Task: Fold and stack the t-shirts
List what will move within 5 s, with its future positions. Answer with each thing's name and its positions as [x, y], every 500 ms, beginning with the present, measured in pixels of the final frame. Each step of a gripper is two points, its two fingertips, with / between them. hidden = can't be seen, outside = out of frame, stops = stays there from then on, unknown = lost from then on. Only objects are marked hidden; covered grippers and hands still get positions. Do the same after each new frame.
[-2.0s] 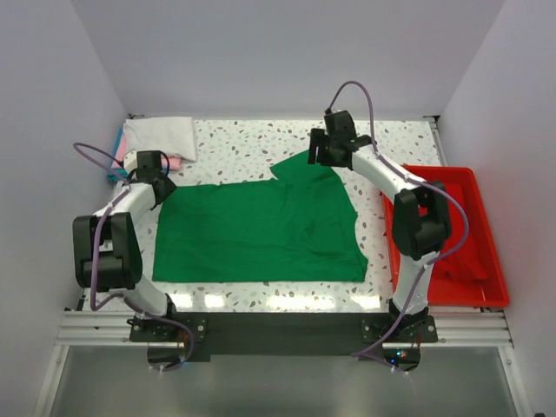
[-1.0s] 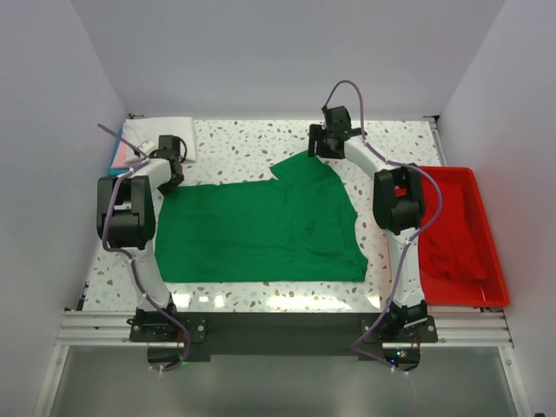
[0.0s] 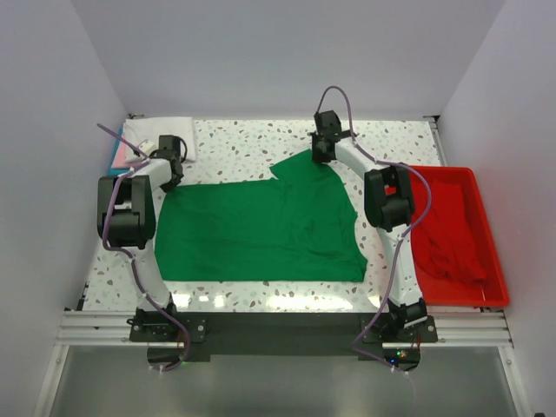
green t-shirt: [265, 228] [263, 222] [261, 216] [258, 218] [257, 224] [258, 232] stops
robot's left gripper: [167, 188]/[168, 187] [167, 179]/[168, 178] [163, 174]/[164, 173] [158, 176]/[158, 175] [156, 186]/[157, 186] [155, 206]/[156, 205] [151, 222]/[159, 206] [176, 215]/[184, 206] [176, 224]/[181, 217] stops
robot's right gripper: [317, 159]/[317, 159] [320, 152]/[320, 152] [322, 138]/[322, 138] [334, 151]/[334, 151] [342, 177]/[342, 177] [342, 208]/[342, 208] [337, 218]/[353, 221] [319, 198]/[333, 199] [299, 199]/[314, 199] [306, 204]/[306, 204] [305, 218]/[305, 218]

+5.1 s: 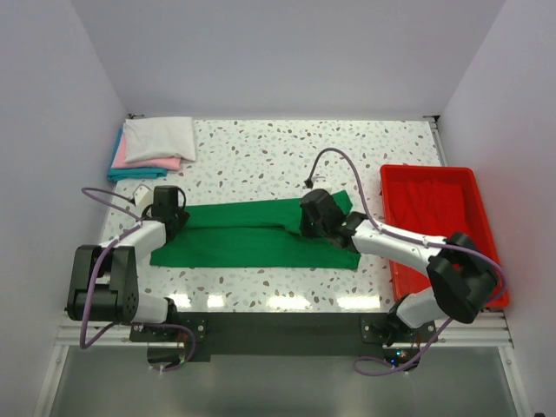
green t-shirt: [260, 234] [260, 234] [260, 234] [263, 228] [273, 220] [272, 222] [274, 215] [278, 208] stops
robot's left gripper: [176, 224]/[181, 216] [181, 215]/[191, 203] [200, 210]/[204, 207] [211, 228]/[212, 227] [228, 227]/[238, 222] [222, 225]/[227, 223] [223, 246]/[225, 245] [236, 253]/[242, 251] [243, 244]/[249, 243] [237, 244]/[250, 242] [243, 247]/[253, 246]
robot's right gripper: [302, 226]/[302, 226] [294, 239]/[309, 237] [317, 230]/[333, 232] [318, 202]/[333, 205] [309, 164]/[327, 166] [317, 181]/[336, 183] [311, 181]/[330, 183] [304, 158]/[325, 157] [315, 158]/[339, 159] [294, 227]/[314, 223] [273, 273]/[290, 266]

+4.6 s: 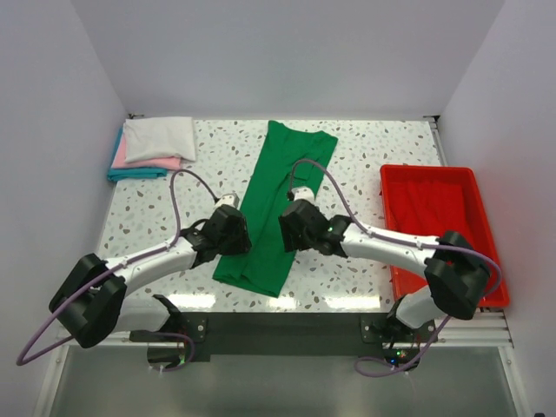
robot's left gripper: [238, 246]/[251, 244] [245, 248]/[254, 247] [253, 250]/[258, 250] [242, 238]/[250, 237] [232, 245]/[241, 243] [240, 252]/[248, 251] [244, 253]/[251, 252] [246, 254]/[253, 253] [252, 259]/[259, 258] [260, 264]/[267, 264] [263, 258]/[272, 258]
robot's right gripper: [286, 242]/[305, 237] [272, 278]/[290, 271] [275, 284]/[285, 280] [280, 288]/[288, 285] [281, 289]/[288, 286] [281, 288]/[288, 285] [281, 288]/[288, 285] [281, 288]/[288, 285] [284, 286]/[291, 284] [288, 285]/[296, 283] [293, 281]/[301, 279]

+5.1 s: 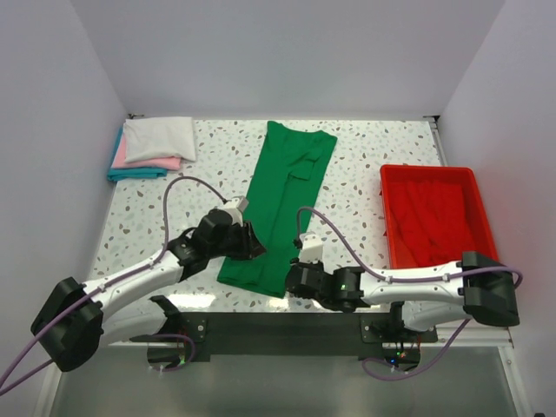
green t-shirt: [279, 208] [281, 210] [285, 215] [285, 215] [291, 218] [293, 219] [293, 219] [293, 219] [293, 219] [293, 226] [292, 214]
robot's left gripper: [259, 249]/[265, 249] [253, 268]/[254, 268] [266, 276]/[269, 276] [277, 276]/[278, 277] [298, 289]/[300, 289] [290, 277]/[301, 280] [250, 293]/[263, 291] [252, 297]/[262, 294] [258, 296]/[264, 294] [261, 303]/[261, 303] [266, 268]/[266, 268]
robot's right gripper: [293, 281]/[300, 279] [281, 290]/[283, 289] [306, 295]/[309, 294] [318, 293]/[321, 292] [322, 289]/[325, 288] [315, 291]/[331, 286] [319, 302]/[333, 302] [322, 300]/[334, 304] [321, 299]/[325, 301] [326, 306]/[326, 306] [319, 279]/[319, 279]

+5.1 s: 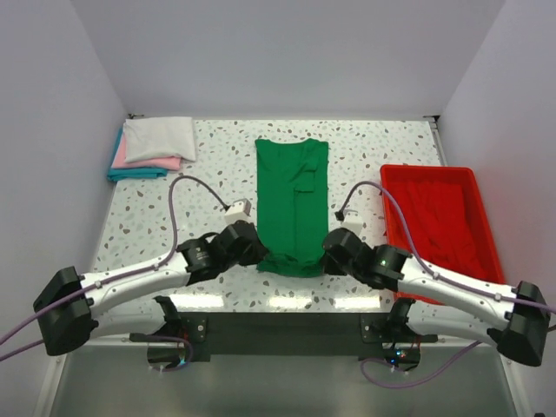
green t-shirt: [292, 208] [293, 200] [293, 193] [293, 193] [293, 193] [295, 199] [298, 206] [299, 208] stops
robot's left gripper: [267, 250]/[267, 250] [268, 214]/[268, 214] [267, 190]/[267, 189] [259, 183]/[267, 180] [281, 230]/[281, 230] [277, 243]/[277, 243] [268, 256]/[269, 256] [250, 252]/[265, 246] [251, 258]/[262, 254] [252, 256]/[261, 253] [260, 253]/[260, 253]
robot's right gripper: [322, 261]/[322, 261] [320, 217]/[320, 217] [320, 194]/[320, 194] [315, 182]/[326, 185] [303, 201]/[309, 203] [310, 207]/[315, 209] [316, 218]/[327, 221] [318, 239]/[333, 242] [324, 259]/[337, 264] [321, 259]/[332, 264] [322, 263]/[323, 263]

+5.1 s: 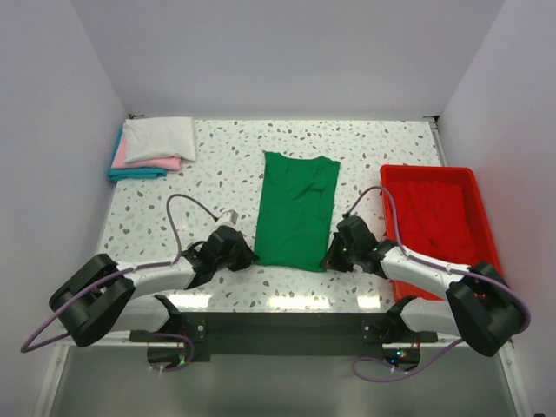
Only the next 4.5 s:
green t-shirt: [296, 212] [290, 226] [290, 221] [290, 208] [290, 201] [290, 201] [290, 201] [289, 199] [241, 167] [205, 140]
robot's left gripper: [258, 258]/[258, 258] [250, 284]/[250, 284] [247, 237]/[247, 237] [259, 178]/[259, 178] [236, 158]/[250, 149] [243, 195]/[263, 188] [252, 199]/[271, 196] [268, 194]/[268, 194] [218, 152]/[218, 152] [184, 121]/[184, 121]
robot's right gripper: [322, 265]/[322, 265] [325, 289]/[325, 289] [327, 250]/[327, 250] [328, 190]/[328, 190] [322, 166]/[340, 171] [316, 203]/[334, 204] [317, 203]/[334, 204] [315, 202]/[332, 204] [314, 189]/[334, 191] [310, 202]/[329, 203]

